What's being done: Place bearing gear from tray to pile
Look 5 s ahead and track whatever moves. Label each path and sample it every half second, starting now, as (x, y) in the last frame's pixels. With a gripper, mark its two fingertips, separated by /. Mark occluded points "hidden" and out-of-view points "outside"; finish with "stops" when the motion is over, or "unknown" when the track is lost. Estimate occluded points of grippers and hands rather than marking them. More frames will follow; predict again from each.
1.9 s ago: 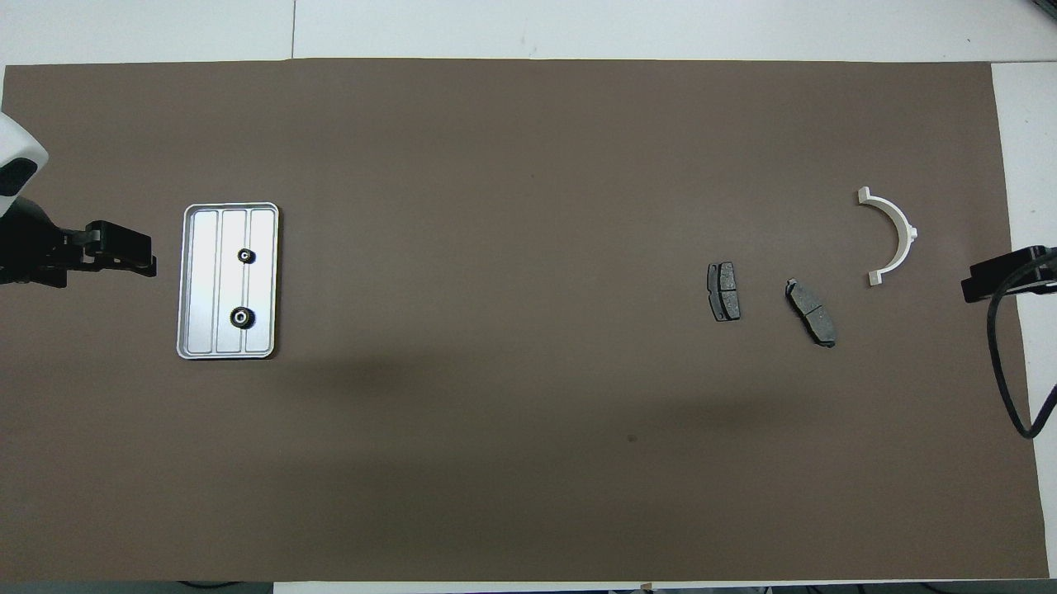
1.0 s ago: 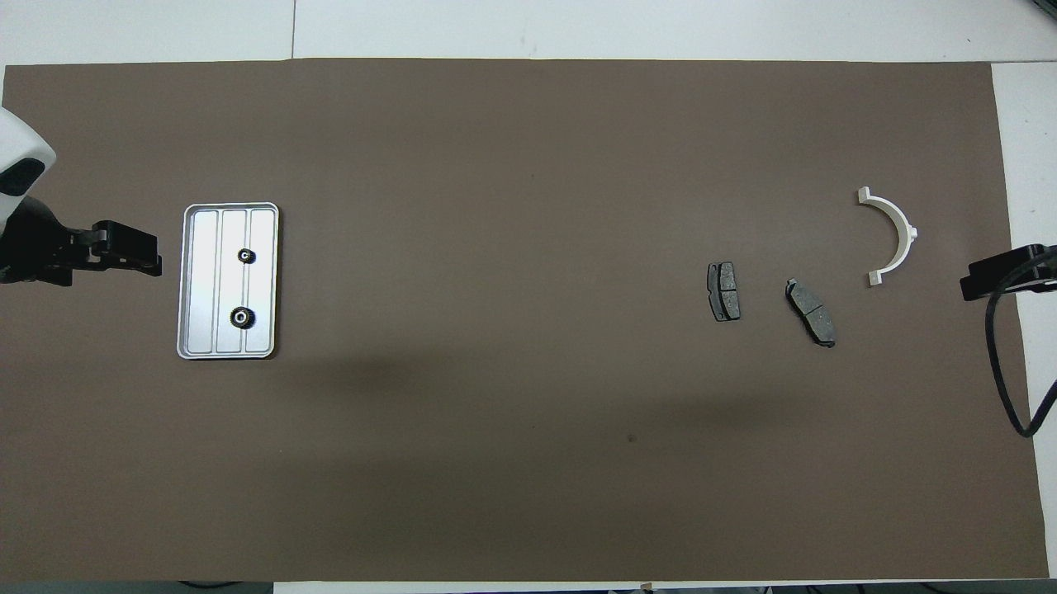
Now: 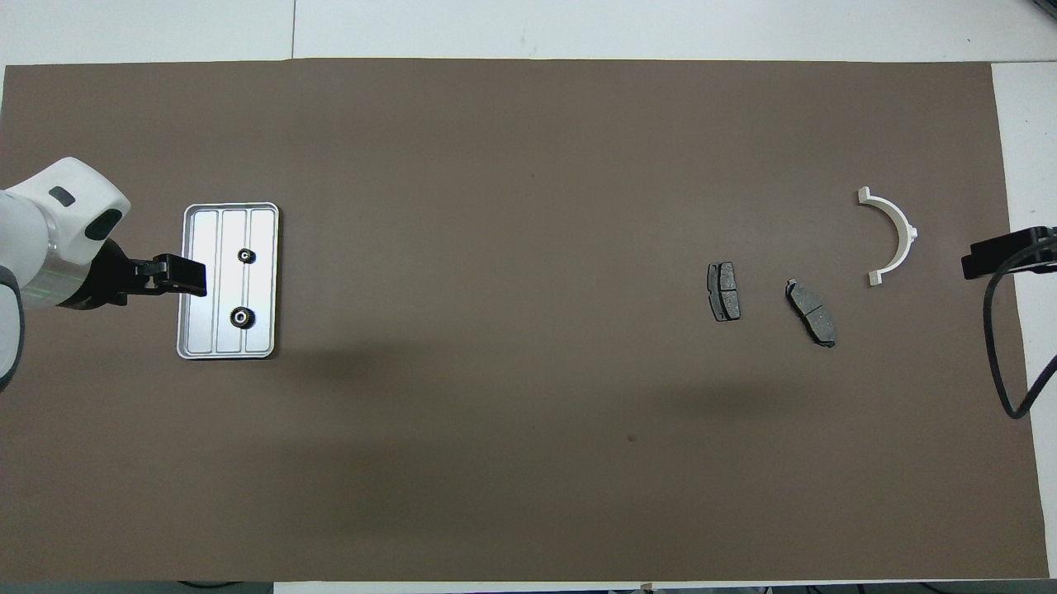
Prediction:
larger black bearing gear: (241, 317) (241, 317) (241, 317) (241, 317) (241, 317) (241, 317) (241, 317) (265, 305) (291, 292) (314, 280) hidden
robot's left gripper: (196, 285)/(121, 294) (229, 299)/(169, 307) (231, 299)/(180, 308) (242, 301)/(199, 308) (253, 303)/(212, 309) (255, 303)/(213, 310) (257, 309)/(216, 316) (255, 314)/(224, 319) (252, 312)/(230, 315) (351, 271)/(329, 279) (503, 266)/(483, 276)

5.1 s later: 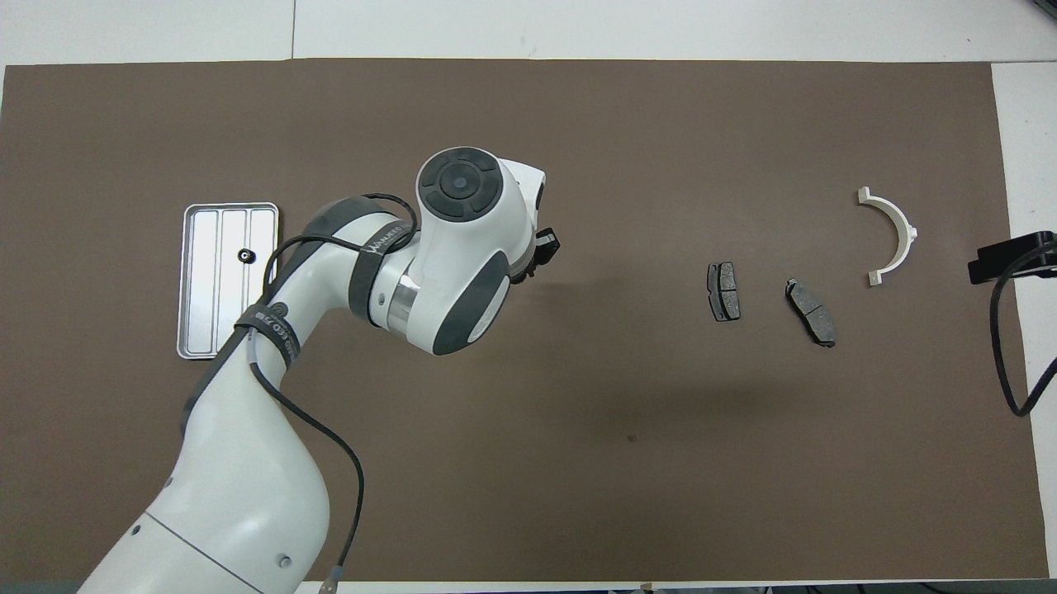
robot's left gripper: (527, 268)/(506, 279) (554, 279)/(535, 289) (553, 283)/(534, 292) (555, 284)/(536, 293) (555, 269)/(514, 292) (470, 234)/(416, 261) (354, 227)/(297, 246) (276, 230)/(223, 238) (270, 247)/(224, 252) (259, 254)/(228, 257) (257, 257)/(230, 261)
robot's right gripper: outside/(978, 271) outside/(974, 266) outside/(974, 266) outside/(968, 265) (1053, 250)/(961, 257) (1027, 225)/(938, 233) (889, 190)/(813, 195) (712, 213)/(642, 208) (610, 247)/(546, 240) (594, 261)/(535, 254) (578, 278)/(520, 272)

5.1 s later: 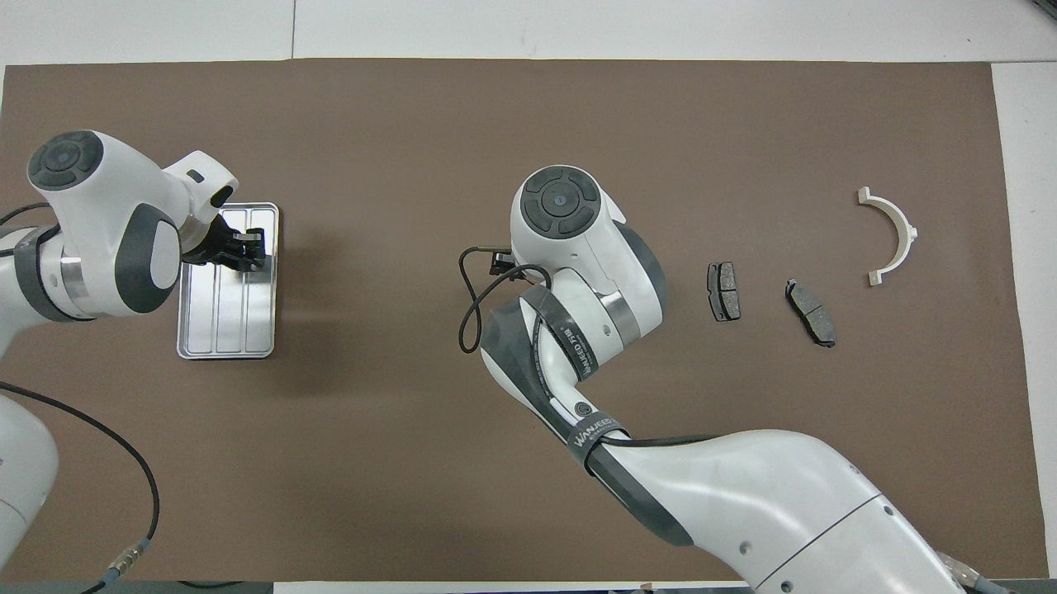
smaller black bearing gear: (246, 256) (246, 256) (248, 251) (269, 241) (296, 241) (342, 244) hidden hidden hidden hidden hidden
robot's left gripper: (256, 258)/(232, 260) (252, 258)/(238, 260) (252, 253)/(238, 254) (272, 244)/(258, 247) (299, 242)/(284, 246) (347, 245)/(332, 249) (445, 273)/(430, 281) (554, 294)/(541, 303) stops
robot's right gripper: (575, 280)/(516, 274) (576, 288)/(520, 283) (575, 293)/(519, 288) (573, 294)/(521, 289) (560, 295)/(535, 293) (569, 285)/(548, 283) (724, 207)/(700, 208) (861, 183)/(838, 189) (840, 204)/(820, 211) (837, 224)/(818, 231) (828, 228)/(809, 235)

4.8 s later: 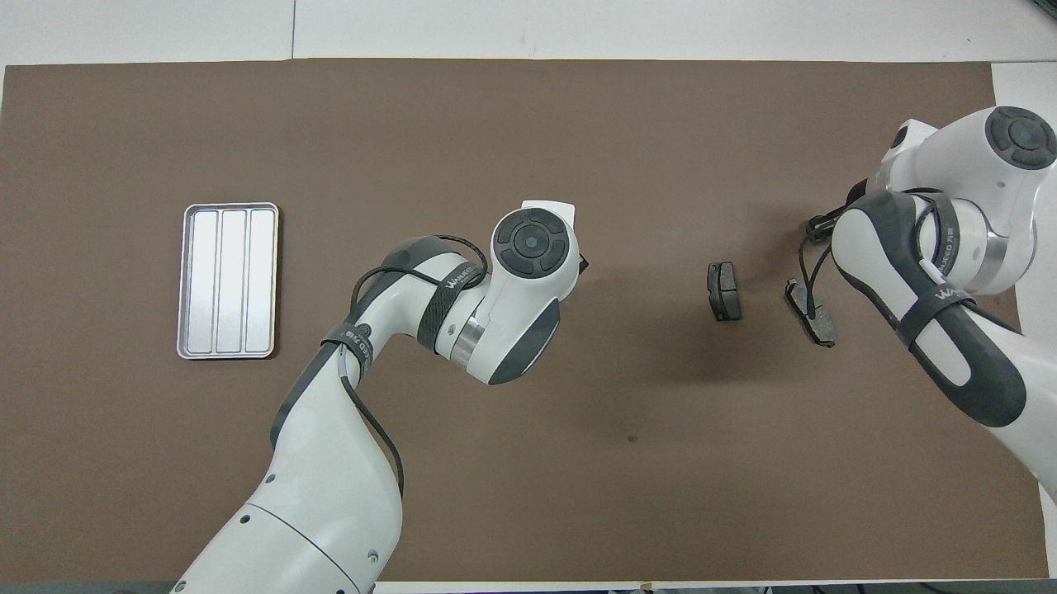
robot's left gripper: (552, 288)/(541, 297) (551, 289)/(540, 298) (554, 287)/(535, 302) (525, 261)/(493, 289) (364, 203)/(306, 247) (231, 223)/(158, 262) (141, 275)/(55, 307) (144, 284)/(58, 311) stops
robot's right gripper: (831, 226)/(813, 233) (828, 228)/(809, 235) (846, 216)/(803, 231) (842, 206)/(797, 221) (797, 184)/(747, 197) (668, 214)/(615, 221) (594, 242)/(544, 246) (570, 255)/(520, 259) (569, 276)/(521, 279) (568, 291)/(525, 294) (565, 295)/(529, 297)

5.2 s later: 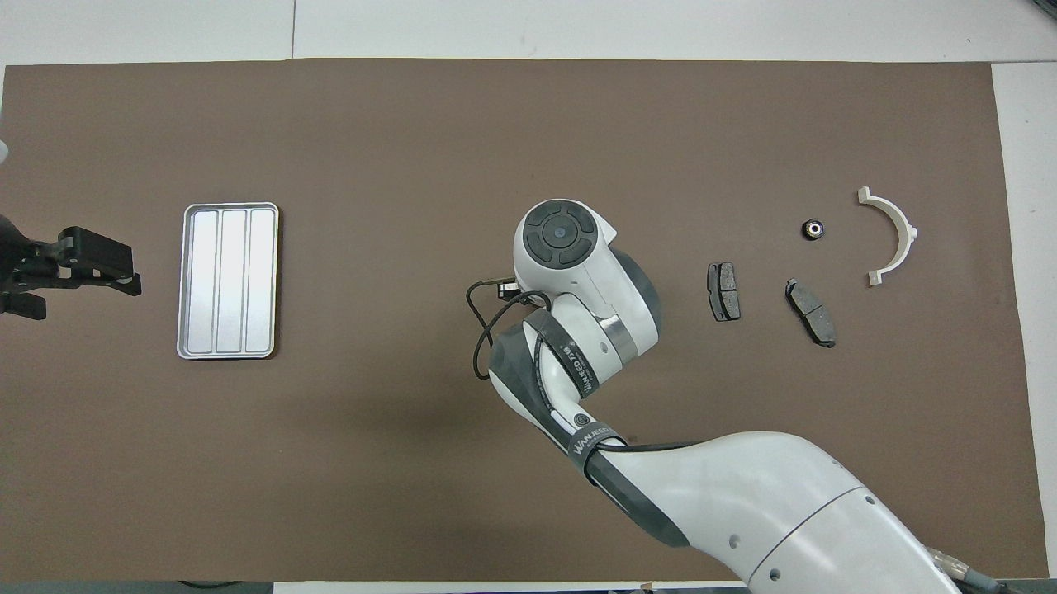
robot's right gripper: (562, 295)/(532, 297) (554, 296)/(541, 297) (610, 248)/(595, 249) (766, 189)/(751, 193) (786, 191)/(772, 196) (781, 218)/(768, 223) (779, 235)/(767, 239) (784, 243)/(771, 248) (795, 235)/(762, 249) (812, 206)/(752, 222) (988, 187)/(902, 208)

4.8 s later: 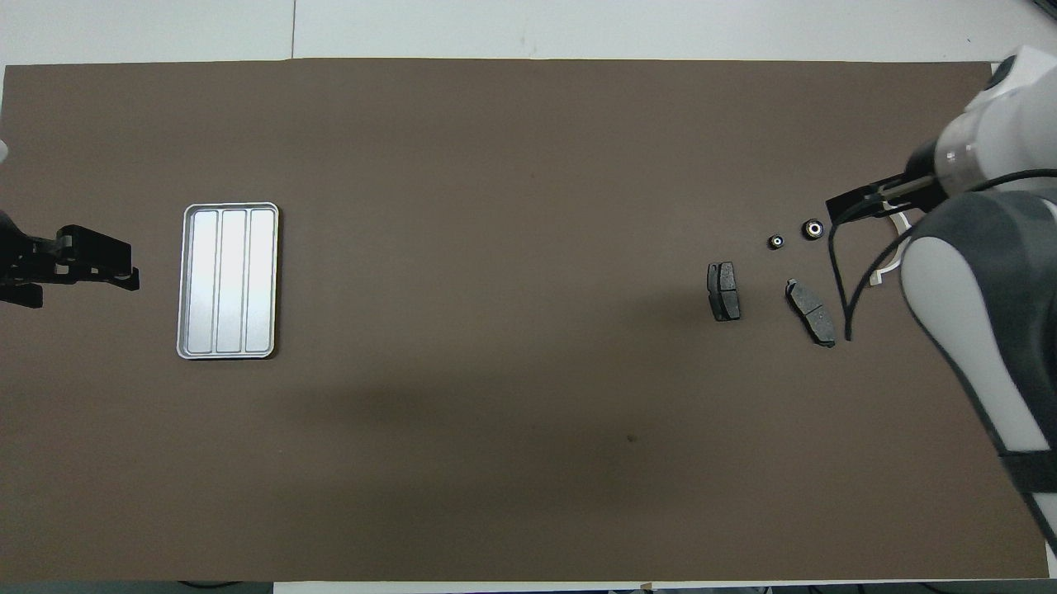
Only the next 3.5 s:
robot's right gripper: (919, 192)/(841, 213) (1047, 201)/(953, 220) (1055, 273)/(959, 277) (1054, 275)/(958, 279) (1028, 282)/(937, 285) (1022, 293)/(932, 296) (1031, 298)/(939, 301) (1033, 298)/(942, 302)

